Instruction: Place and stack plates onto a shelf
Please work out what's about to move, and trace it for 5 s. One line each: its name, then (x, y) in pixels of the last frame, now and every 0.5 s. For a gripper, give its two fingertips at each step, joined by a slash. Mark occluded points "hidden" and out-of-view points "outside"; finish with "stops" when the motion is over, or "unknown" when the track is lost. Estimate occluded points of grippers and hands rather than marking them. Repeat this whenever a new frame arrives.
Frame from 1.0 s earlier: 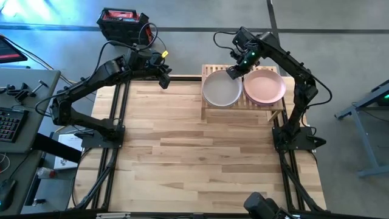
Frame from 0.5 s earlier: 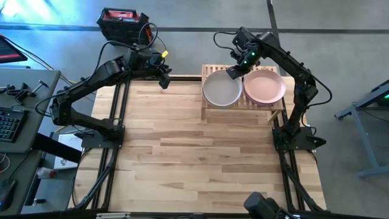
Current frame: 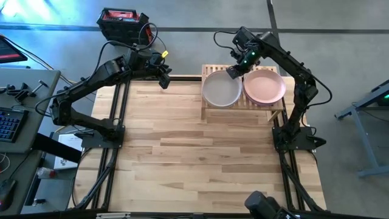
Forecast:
robot's left gripper: (168, 67)/(171, 70) (168, 67)/(171, 70) (168, 67)/(171, 70) (168, 67)/(171, 70) (169, 67)/(171, 70) (170, 72)/(172, 75) (162, 94)/(163, 97) (151, 116)/(151, 119) (150, 132)/(149, 135) (147, 135)/(146, 139) (147, 136)/(145, 139)
robot's right gripper: (234, 77)/(235, 76) (234, 71)/(238, 69) (232, 69)/(236, 67) (228, 83)/(231, 80) (228, 86)/(231, 83) (222, 77)/(225, 74) (210, 76)/(213, 72) (204, 78)/(206, 74) (196, 89)/(198, 85) (204, 94)/(206, 89) (235, 94)/(237, 88)

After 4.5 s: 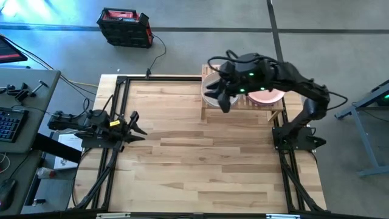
robot's left gripper: (147, 135)/(146, 139) (147, 136)/(145, 139) (147, 137)/(145, 140) (148, 136)/(147, 139) (148, 129)/(147, 133) stops
robot's right gripper: (204, 94)/(206, 89) (235, 94)/(237, 88) (248, 117)/(247, 111) (243, 133)/(241, 127) (248, 136)/(247, 130) stops

